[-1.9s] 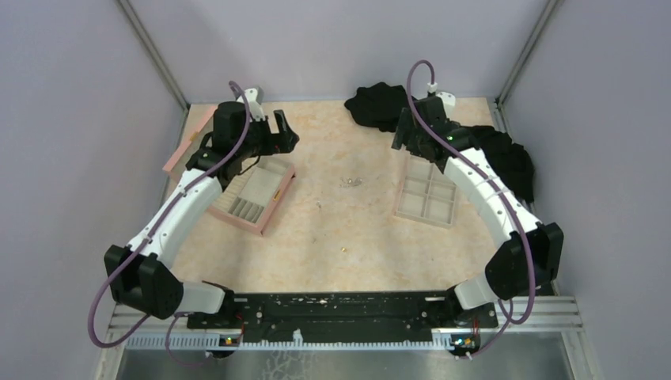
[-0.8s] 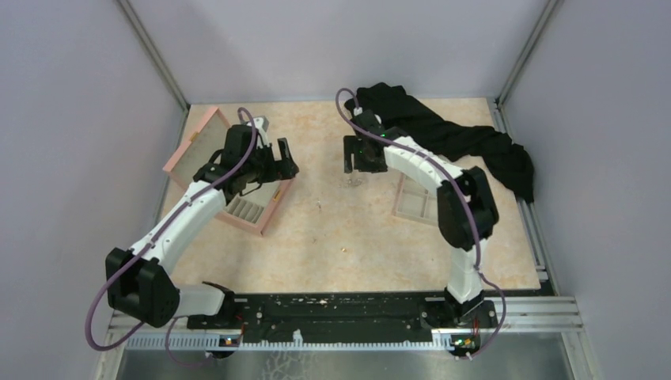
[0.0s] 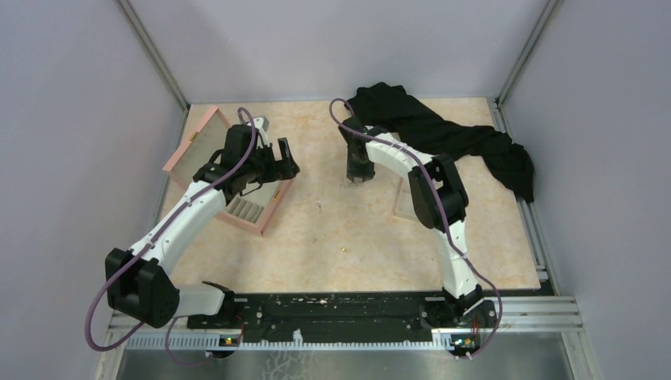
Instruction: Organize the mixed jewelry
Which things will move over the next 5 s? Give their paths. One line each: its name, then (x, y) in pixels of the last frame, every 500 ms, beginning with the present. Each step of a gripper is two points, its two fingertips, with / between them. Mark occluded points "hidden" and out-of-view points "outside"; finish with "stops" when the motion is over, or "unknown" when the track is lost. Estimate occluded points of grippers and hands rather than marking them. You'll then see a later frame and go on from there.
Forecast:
silver jewelry cluster: (353, 183) (351, 184) (370, 167) (403, 164) (423, 169) (426, 171) (423, 169) stops
robot's left gripper: (272, 173)/(298, 169) (274, 174)/(300, 170) (277, 173)/(303, 169) (278, 165)/(303, 160) (277, 161)/(304, 155) (276, 161)/(302, 155) (277, 161)/(303, 156) (277, 161)/(303, 156) (277, 161)/(304, 156) (282, 164)/(308, 161) (269, 160)/(297, 154)
robot's right gripper: (353, 180)/(362, 180) (356, 183)/(357, 183) (369, 164)/(370, 164) (410, 149)/(411, 149) (431, 160)/(432, 161) (431, 164)/(431, 164) (424, 162)/(424, 162) (422, 162)/(423, 162) (419, 156)/(431, 160) (368, 190)/(384, 189) (341, 240)/(357, 233)

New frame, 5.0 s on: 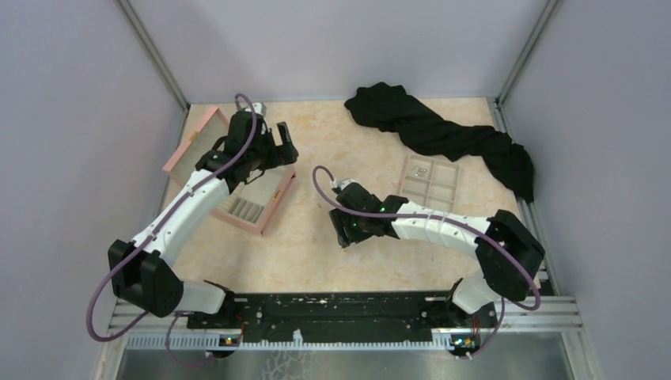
robot's left gripper: (268, 159)/(296, 153) (262, 163)/(289, 154) (263, 169)/(290, 159) (265, 169)/(292, 160) (276, 168)/(304, 163) (283, 172)/(310, 169) (286, 174)/(313, 171) (286, 174)/(313, 171) (279, 175)/(307, 172) (250, 169)/(277, 158) (247, 173)/(274, 162)
robot's right gripper: (340, 241)/(356, 234) (337, 251)/(346, 246) (341, 245)/(343, 244) (350, 242)/(350, 242) (374, 215)/(374, 215) (414, 192)/(414, 192) (421, 192)/(421, 192) (413, 192)/(419, 193) (349, 205)/(357, 203) (320, 203)/(328, 202) (319, 198)/(324, 198)

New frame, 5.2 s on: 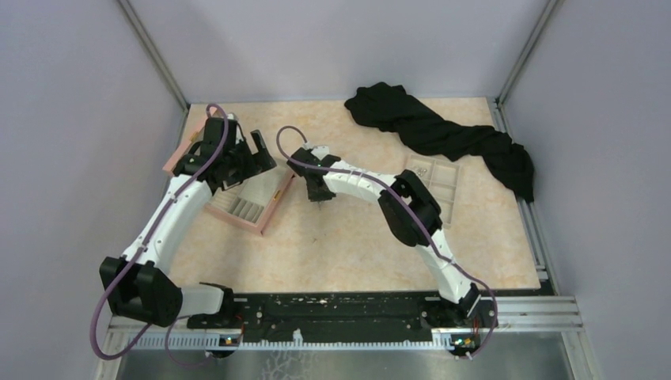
small silver earring: (319, 205) (321, 205) (369, 200) (423, 190) hidden (442, 197) stops
robot's left gripper: (248, 175)/(274, 164) (251, 173)/(277, 162) (266, 173)/(290, 164) (289, 176)/(314, 171) (293, 173)/(319, 169) (298, 173)/(323, 169) (297, 173)/(322, 169) (313, 198)/(329, 198) (310, 210)/(320, 210) (316, 206)/(323, 206) (330, 210)/(333, 210)
robot's right gripper: (319, 199)/(323, 199) (327, 199)/(328, 199) (374, 181)/(374, 181) (430, 183)/(430, 183) (449, 192)/(449, 192) (446, 190)/(448, 191) (439, 185)/(443, 187) (414, 178)/(420, 180) (426, 174)/(431, 176) stops

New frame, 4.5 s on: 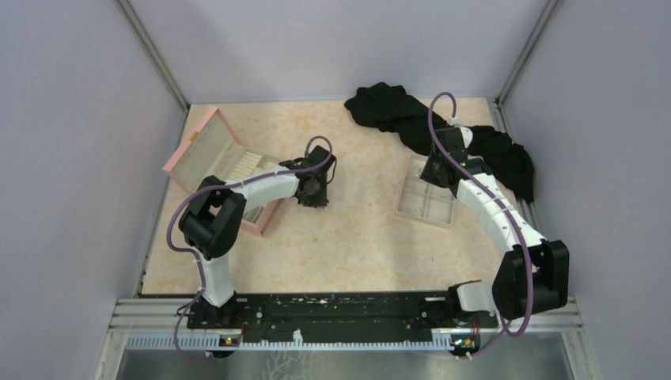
small silver earring: (320, 207) (329, 211) (339, 215) (341, 215) hidden hidden hidden hidden hidden hidden hidden
robot's left gripper: (317, 206)/(323, 205) (332, 211)/(334, 211) (348, 206)/(359, 208) (289, 171)/(308, 167) (269, 166)/(290, 160) (265, 169)/(286, 163) (267, 171)/(287, 164) (267, 176)/(287, 170) (276, 174)/(295, 168) (313, 183)/(334, 182) (315, 187)/(337, 186)
robot's right gripper: (426, 174)/(432, 177) (426, 175)/(432, 177) (417, 181)/(422, 183) (348, 215)/(362, 210) (335, 221)/(345, 216) (341, 215)/(345, 213) (339, 212)/(343, 210) (341, 210)/(341, 210) (377, 169)/(377, 169) (442, 180)/(443, 180) (440, 186)/(445, 188)

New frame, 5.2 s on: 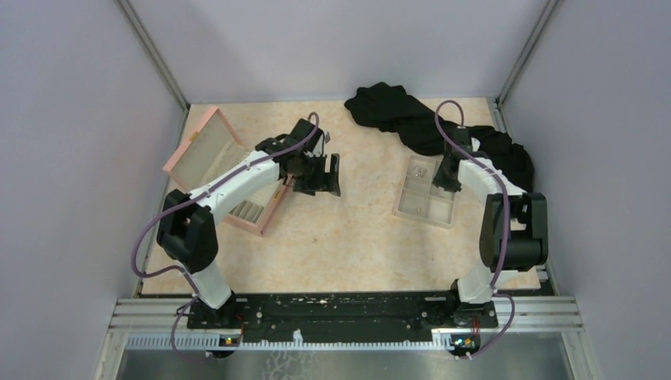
tiny dark stud: (315, 239) (315, 239) (315, 239) (315, 239) (315, 239) (315, 239) hidden hidden hidden hidden (415, 191)
robot's left gripper: (316, 194)/(340, 194) (307, 236)/(324, 237) (313, 241)/(322, 242) (312, 240)/(317, 241) (313, 238)/(319, 239) (316, 237)/(319, 238) (327, 227)/(328, 227) (364, 201)/(365, 202) (403, 198)/(404, 198) (409, 192)/(420, 194) (322, 144)/(342, 145)
robot's right gripper: (440, 186)/(446, 188) (440, 172)/(446, 174) (440, 172)/(445, 175) (440, 172)/(445, 175) (440, 172)/(445, 175) (440, 173)/(445, 175) (440, 174)/(445, 176) (443, 173)/(448, 176) (452, 182)/(457, 184) (457, 185)/(463, 188) (421, 178)/(432, 181)

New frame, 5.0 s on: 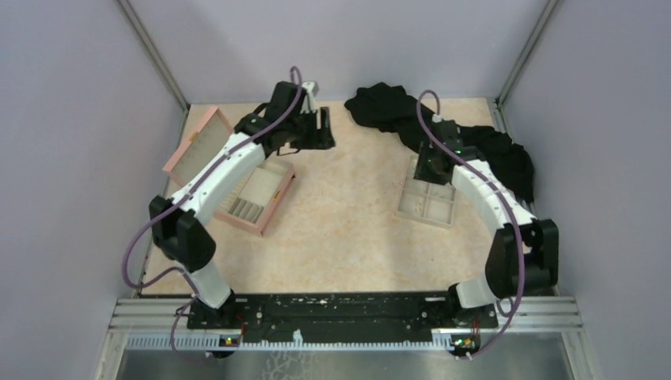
silver jewelry cluster: hidden (420, 172) (415, 169) (374, 184) hidden (356, 194) (356, 193) (341, 199) (332, 204) stops
small gold earring: (418, 209) (418, 209) (412, 204) (391, 212) (392, 219) hidden hidden (380, 195) (380, 195) (380, 195) hidden
small silver earring: (439, 196) (439, 196) (433, 191) (401, 191) (390, 194) (389, 194) (386, 193) (367, 184) (356, 180) stops
small silver earring: (440, 192) (440, 192) (434, 188) (400, 189) (389, 193) (388, 193) (385, 192) (366, 184) (355, 180) stops
tiny dark stud: (415, 191) (415, 191) (409, 186) (380, 199) (374, 210) (374, 211) (373, 210) (362, 204) (356, 202) stops
pink six-compartment tray: (428, 191) (428, 191) (422, 187) (392, 194) (383, 202) (382, 203) (381, 201) (367, 194) (359, 190) stops
robot's left gripper: (315, 144)/(336, 145) (289, 162)/(313, 163) (286, 165)/(311, 166) (282, 170)/(307, 171) (275, 173)/(300, 173) (286, 172)/(310, 172) (292, 173)/(315, 173) (292, 173)/(315, 173) (291, 173)/(315, 173) (277, 158)/(304, 158) (243, 151)/(272, 148)
robot's right gripper: (418, 177)/(429, 179) (398, 163)/(410, 166) (403, 160)/(405, 160) (351, 177)/(353, 177) (353, 204)/(362, 202) (390, 221)/(404, 229) (393, 229)/(399, 233) (393, 201)/(396, 201) (391, 180)/(406, 185) (379, 203)/(391, 216) (377, 208)/(384, 217)

